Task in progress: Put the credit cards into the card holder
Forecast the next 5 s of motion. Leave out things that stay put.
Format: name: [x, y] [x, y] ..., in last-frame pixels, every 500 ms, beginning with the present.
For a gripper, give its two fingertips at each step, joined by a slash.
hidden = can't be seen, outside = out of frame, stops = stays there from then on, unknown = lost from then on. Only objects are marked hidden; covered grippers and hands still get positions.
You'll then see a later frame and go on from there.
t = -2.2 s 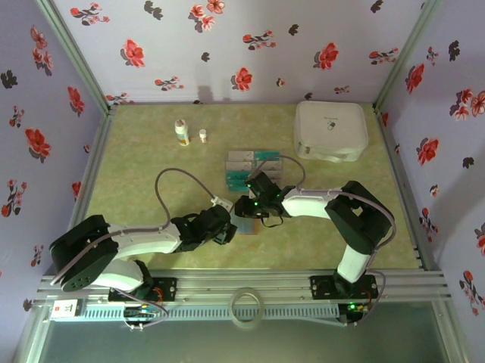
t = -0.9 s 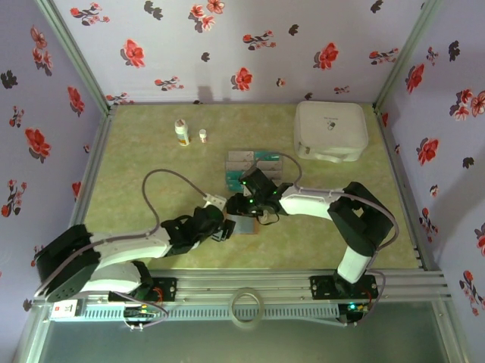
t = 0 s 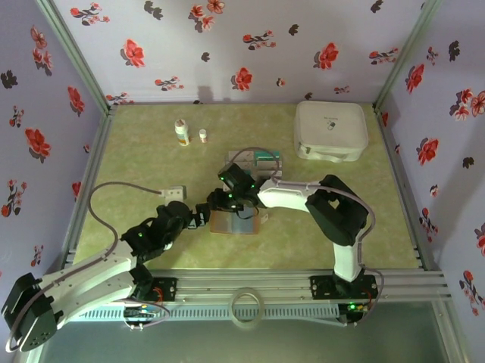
robot's left gripper: [177, 205]/[204, 203] [185, 205]/[212, 206] [193, 209]/[218, 211] [194, 212]/[219, 214] [193, 207]/[218, 208] [194, 204]/[219, 205] [185, 184]/[211, 183] [172, 187]/[197, 180] [169, 196]/[192, 187] [168, 199]/[191, 190] [168, 201]/[191, 192]
robot's right gripper: [210, 206]/[219, 207] [234, 192]/[243, 192] [267, 215]/[276, 215] [266, 210]/[266, 210] [265, 209]/[266, 210] [267, 213]/[270, 213] [261, 185]/[287, 186] [253, 167]/[272, 159] [245, 182]/[253, 175] [238, 185]/[245, 178] [240, 186]/[245, 178]

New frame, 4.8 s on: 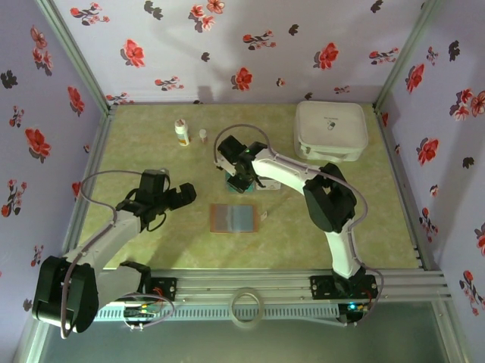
teal credit card: [240, 186] [240, 186] [240, 187] hidden hidden [242, 190] [246, 203] [241, 206] [239, 207] stops
robot's left gripper: [168, 201]/[191, 191] [168, 201]/[191, 192] [168, 201]/[191, 192] [169, 201]/[191, 192] [169, 200]/[191, 190] [184, 204]/[207, 199] [188, 210]/[214, 212] [189, 212]/[215, 215] stops
robot's right gripper: [239, 186]/[245, 178] [241, 186]/[245, 180] [243, 185]/[244, 183] [239, 183]/[239, 183] [237, 172]/[237, 172] [245, 192]/[245, 192] [250, 204]/[250, 204] [244, 208]/[244, 208] [242, 209]/[242, 209] stops

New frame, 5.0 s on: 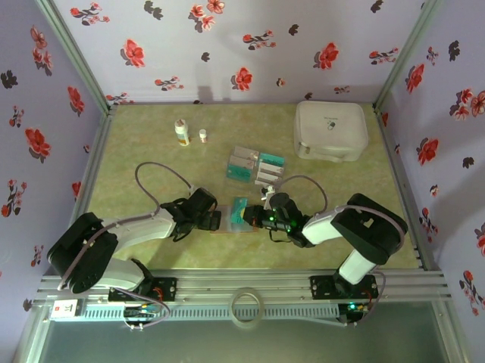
teal credit card: [239, 210] [237, 212] [236, 214] [236, 215] [236, 217] [235, 219] [234, 219] [234, 219] [234, 219] stops
robot's right gripper: [242, 213]/[242, 213] [240, 215]/[240, 215] [239, 216]/[239, 216] [240, 218]/[240, 218] [241, 220]/[241, 220] [240, 221]/[240, 221] [239, 221]/[239, 221] [238, 222]/[238, 222] [233, 220]/[237, 222] [236, 221]/[243, 222] [234, 220]/[242, 222]

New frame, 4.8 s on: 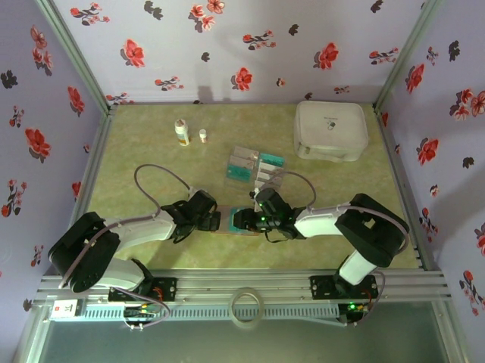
teal credit card: [237, 220] [238, 219] [238, 219] [235, 219] [235, 219] [233, 219] [228, 219] [224, 219] stops
robot's left gripper: [188, 214]/[214, 217] [188, 214]/[214, 217] [188, 214]/[214, 217] [181, 214]/[207, 216] stops
robot's right gripper: [235, 221]/[243, 222] [233, 220]/[244, 221] [239, 213]/[251, 212] [252, 213]/[252, 213] [248, 213]/[248, 213] [242, 214]/[242, 214] [235, 215]/[235, 215] [231, 216]/[231, 216] stops

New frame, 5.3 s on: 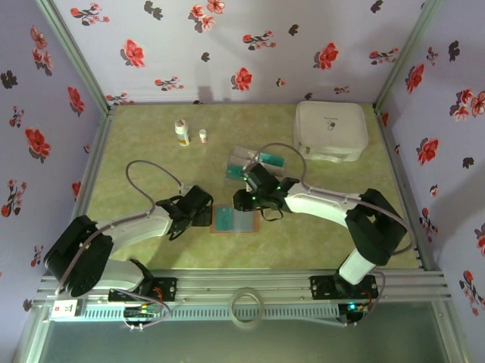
robot's left gripper: [178, 212]/[204, 212] [184, 206]/[211, 206] [195, 208]/[221, 211] [198, 208]/[224, 211] [202, 210]/[228, 213] [207, 214]/[232, 219] [207, 215]/[232, 221] [207, 215]/[232, 221] [207, 215]/[232, 221] [202, 209]/[228, 214] [182, 209]/[209, 210]
robot's right gripper: [237, 203]/[244, 202] [248, 205]/[248, 205] [247, 208]/[247, 208] [243, 210]/[243, 210] [241, 210]/[241, 210] [240, 210]/[240, 210] [238, 208]/[242, 209] [241, 206]/[247, 207] [239, 208]/[245, 209] [233, 207]/[239, 207] [214, 205]/[221, 205]

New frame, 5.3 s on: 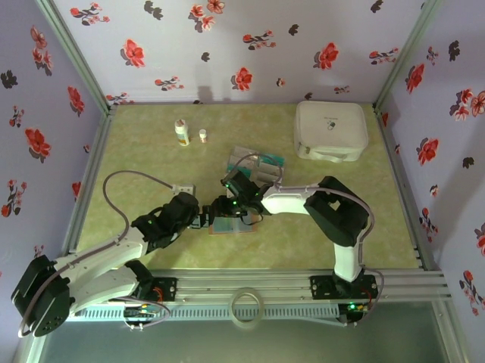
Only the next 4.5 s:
robot's right gripper: [214, 211]/[221, 212] [228, 187]/[237, 187] [262, 180]/[271, 175] [267, 185]/[274, 180] [267, 184]/[272, 181] [268, 184]/[271, 182] [268, 186]/[271, 183] [268, 186]/[270, 184] [266, 187]/[269, 185] [265, 188]/[267, 186]

